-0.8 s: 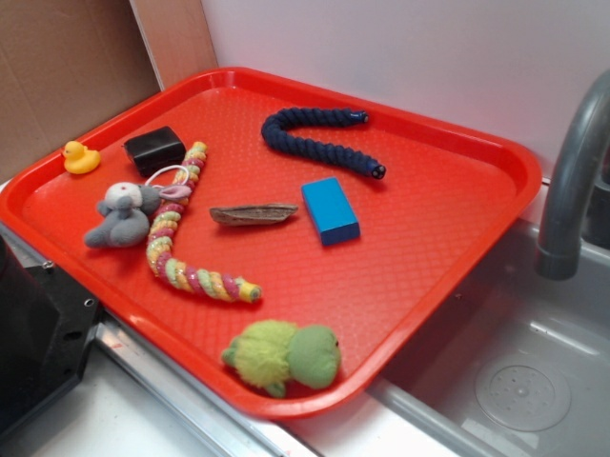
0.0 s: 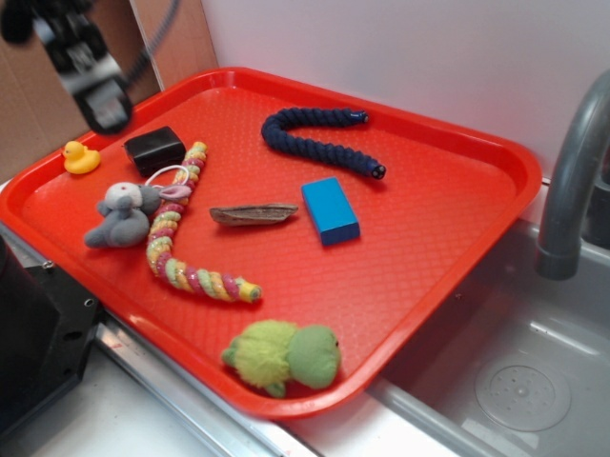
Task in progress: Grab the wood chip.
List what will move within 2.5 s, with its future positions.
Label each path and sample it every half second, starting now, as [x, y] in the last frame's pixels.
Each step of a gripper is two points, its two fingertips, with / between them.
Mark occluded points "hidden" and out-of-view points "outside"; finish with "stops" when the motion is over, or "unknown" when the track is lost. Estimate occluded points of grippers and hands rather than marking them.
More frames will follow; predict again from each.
brown wood chip: [253, 215] [253, 215] [253, 215] [196, 149] [139, 82] [83, 15]
robot's right gripper: [100, 85]/[130, 121] [215, 187]/[240, 226] [233, 206]/[257, 246] [237, 216]/[257, 247] [218, 190]/[234, 212] [83, 78]/[110, 85]

